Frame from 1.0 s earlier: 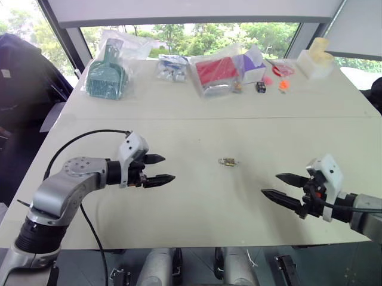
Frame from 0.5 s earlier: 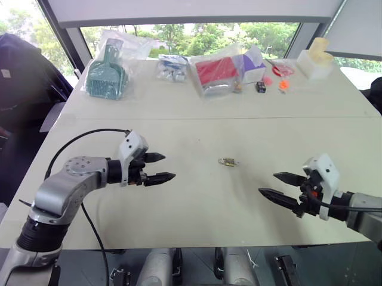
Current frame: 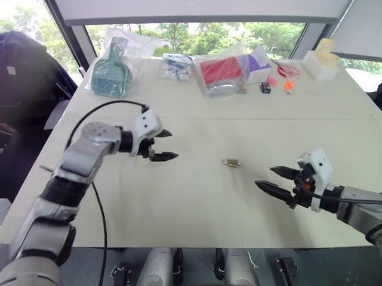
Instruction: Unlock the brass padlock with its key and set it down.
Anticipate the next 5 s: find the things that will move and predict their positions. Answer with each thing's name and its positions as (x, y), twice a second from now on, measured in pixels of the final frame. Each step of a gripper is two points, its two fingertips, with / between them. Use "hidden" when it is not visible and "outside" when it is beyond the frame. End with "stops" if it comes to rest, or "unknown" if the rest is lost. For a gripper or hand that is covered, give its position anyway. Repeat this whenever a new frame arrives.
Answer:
brass padlock: (229, 162) (229, 162) (231, 163) (221, 142) (217, 119) (218, 116) (219, 113) (224, 112) (227, 110) (232, 114) (234, 118)
small silver key: (238, 163) (238, 163) (241, 164) (232, 141) (228, 117) (229, 114) (230, 111) (235, 110) (240, 108) (244, 113) (247, 116)
left gripper: (173, 135)/(179, 155) (230, 153)/(231, 173) (236, 158)/(237, 173) (226, 138)/(226, 146) (223, 114)/(223, 125) (224, 110)/(225, 121) (225, 106)/(226, 118) (230, 105)/(230, 118) (234, 103)/(233, 116) (241, 107)/(238, 121) (237, 104)/(236, 124)
right gripper: (270, 169)/(254, 182) (281, 164)/(260, 172) (280, 164)/(259, 172) (264, 145)/(247, 147) (228, 114)/(226, 117) (228, 112)/(225, 114) (230, 107)/(227, 109) (235, 101)/(233, 104) (244, 109)/(235, 110) (241, 112)/(234, 113) (240, 114)/(235, 116)

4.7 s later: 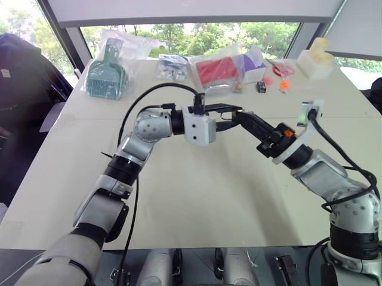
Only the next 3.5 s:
brass padlock: (233, 116) (234, 119) (236, 122) (233, 123) (229, 125) (228, 130) (229, 138) (229, 146)
small silver key: (246, 114) (247, 118) (248, 121) (245, 122) (242, 123) hidden hidden hidden
left gripper: (243, 108)/(239, 123) (233, 102)/(234, 125) (224, 95)/(230, 127) (224, 95)/(228, 127) (226, 91)/(228, 126) (220, 99)/(221, 132) (208, 115)/(211, 145) (196, 131)/(201, 158)
right gripper: (241, 112)/(235, 114) (240, 115)/(236, 117) (240, 119)/(236, 120) (237, 120)/(233, 122) (233, 122)/(229, 123) (232, 127)/(228, 129) (232, 135)/(229, 137) (232, 143)/(229, 145)

